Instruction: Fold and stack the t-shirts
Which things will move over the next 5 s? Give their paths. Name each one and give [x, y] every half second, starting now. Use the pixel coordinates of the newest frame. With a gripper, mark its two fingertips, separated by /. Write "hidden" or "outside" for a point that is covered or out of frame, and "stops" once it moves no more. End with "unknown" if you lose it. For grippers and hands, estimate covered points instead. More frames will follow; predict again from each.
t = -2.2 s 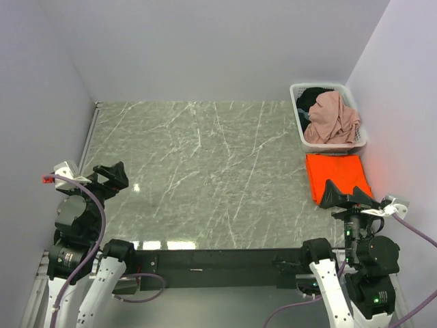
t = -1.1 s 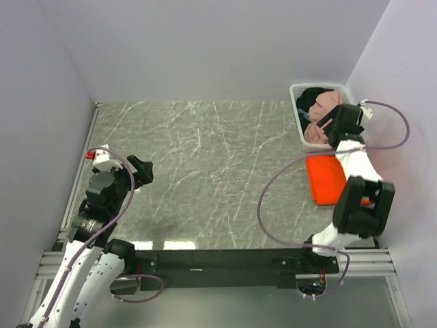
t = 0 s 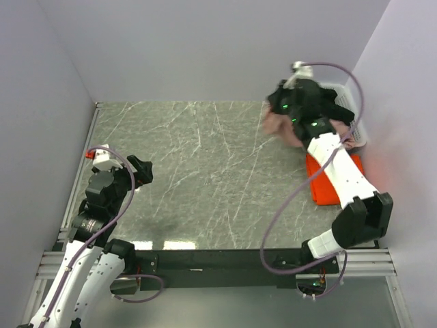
pink printed t-shirt: [304, 128] [230, 173] [229, 174] [229, 174] [229, 174] [225, 169] [200, 157] [179, 159] [178, 160] [178, 159] [183, 110]
robot's left gripper: [128, 168]/[151, 162] [129, 168]/[151, 162] [141, 173]/[163, 167] [151, 195]/[169, 185] [155, 198]/[167, 191] [165, 189]/[165, 189] [133, 117]/[133, 117] [128, 182]/[128, 182] [123, 182]/[123, 182] [125, 182]/[125, 182] [110, 94]/[110, 94]
robot's right gripper: [268, 98]/[268, 98] [184, 185]/[196, 176] [243, 179]/[256, 177] [234, 184]/[246, 183] [237, 182]/[250, 180] [239, 181]/[252, 179] [251, 159]/[265, 159] [234, 160]/[247, 158] [222, 138]/[232, 137] [221, 139]/[222, 139] [251, 81]/[251, 81]

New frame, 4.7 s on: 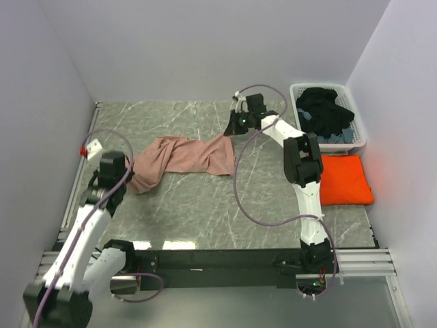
pink printed t-shirt: [179, 159] [185, 78] [192, 137] [193, 138] [194, 138] [194, 138] [194, 138] [193, 138] [192, 139] [195, 143] [195, 143]
robot's left gripper: [123, 170]/[123, 170] [98, 58]/[98, 58] [113, 157]/[121, 147] [113, 169]/[127, 155] [121, 135]/[130, 127] [125, 142]/[134, 134] [128, 137]/[131, 134] [129, 124]/[129, 124] [121, 143]/[121, 143] [138, 179]/[138, 179] [139, 179]/[139, 179]
robot's right gripper: [225, 134]/[225, 134] [279, 45]/[279, 45] [265, 148]/[273, 149] [254, 184]/[262, 184] [248, 190]/[256, 189] [248, 191]/[257, 190] [249, 191]/[258, 190] [255, 178]/[265, 178] [262, 158]/[272, 160] [246, 132]/[253, 132] [241, 123]/[248, 123]

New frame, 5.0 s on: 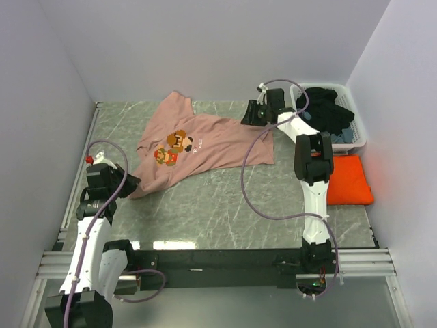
pink printed t-shirt: [195, 143] [195, 143] [195, 143] [195, 144] [195, 144] [198, 150] [201, 156] [201, 166] [197, 171] stops
robot's left gripper: [139, 179]/[139, 179] [140, 179]/[140, 179] [140, 179]/[140, 179] [140, 179]/[140, 179] [140, 178]/[140, 178] [130, 170]/[130, 170] [100, 170]/[100, 170] [98, 177]/[98, 177] [93, 178]/[109, 161] [144, 169]/[159, 160] [149, 154]/[163, 147]
robot's right gripper: [242, 123]/[248, 124] [238, 126]/[244, 128] [238, 128]/[238, 128] [238, 128]/[238, 128] [238, 146]/[238, 146] [261, 181]/[261, 181] [282, 194]/[282, 194] [285, 210]/[286, 211] [277, 199]/[283, 203] [262, 179]/[269, 182] [261, 155]/[268, 159]

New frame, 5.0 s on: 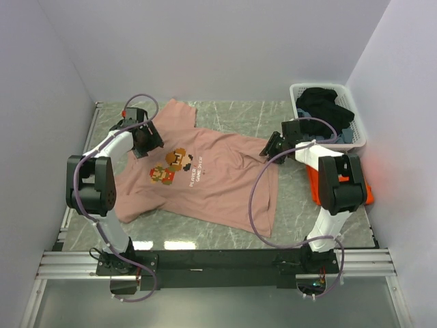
pink printed t-shirt: [197, 172] [197, 172] [197, 172] [197, 172] [197, 172] [199, 157] [199, 150] stops
robot's left gripper: [148, 154]/[162, 146] [145, 155]/[160, 147] [144, 154]/[159, 146] [143, 154]/[158, 146] [152, 160]/[165, 154] [159, 142]/[171, 134] [140, 145]/[158, 134] [116, 185]/[131, 173] [121, 178]/[130, 172] [124, 175]/[124, 175] [126, 189]/[126, 189]
robot's right gripper: [261, 155]/[267, 159] [262, 155]/[263, 156] [278, 143]/[278, 143] [278, 133]/[284, 137] [250, 167]/[257, 170] [252, 133]/[260, 138] [243, 136]/[254, 139] [228, 191]/[239, 189] [234, 197]/[244, 195] [235, 199]/[246, 197] [238, 198]/[249, 196]

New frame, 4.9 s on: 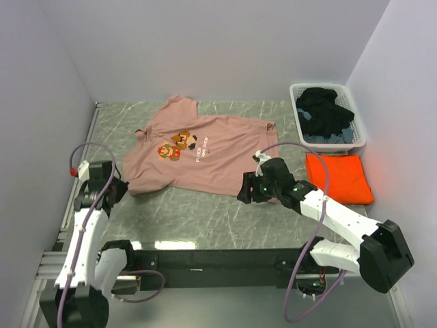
pink printed t-shirt: [199, 150] [198, 153] [197, 154] [197, 154] [197, 154] [197, 154] [196, 155] [195, 157] [195, 159] stops
robot's left gripper: [125, 187]/[125, 187] [136, 196]/[136, 196] [133, 205]/[143, 189] [138, 192]/[152, 177] [148, 175]/[160, 169] [156, 184]/[167, 181] [165, 198]/[177, 196] [181, 215]/[192, 213] [163, 195]/[172, 191] [169, 218]/[177, 214] [177, 211]/[187, 206]

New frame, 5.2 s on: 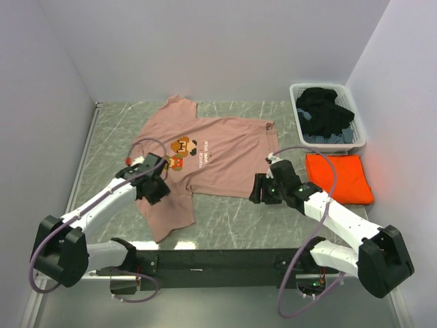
robot's left gripper: [160, 200]/[167, 195] [135, 202]/[139, 198] [125, 184]/[131, 180] [131, 173]/[145, 166] [161, 204]/[173, 201] [172, 209]/[172, 209] [193, 215]/[195, 215] [207, 206]/[218, 203] [151, 199]/[156, 194] [141, 206]/[146, 201] [139, 208]/[145, 203]
robot's right gripper: [250, 198]/[262, 198] [263, 188]/[272, 192] [265, 178]/[272, 183] [267, 170]/[275, 175] [261, 185]/[270, 188] [261, 188]/[271, 191] [261, 188]/[271, 191] [251, 196]/[260, 196] [212, 210]/[220, 207] [202, 215]/[210, 212] [198, 216]/[206, 213]

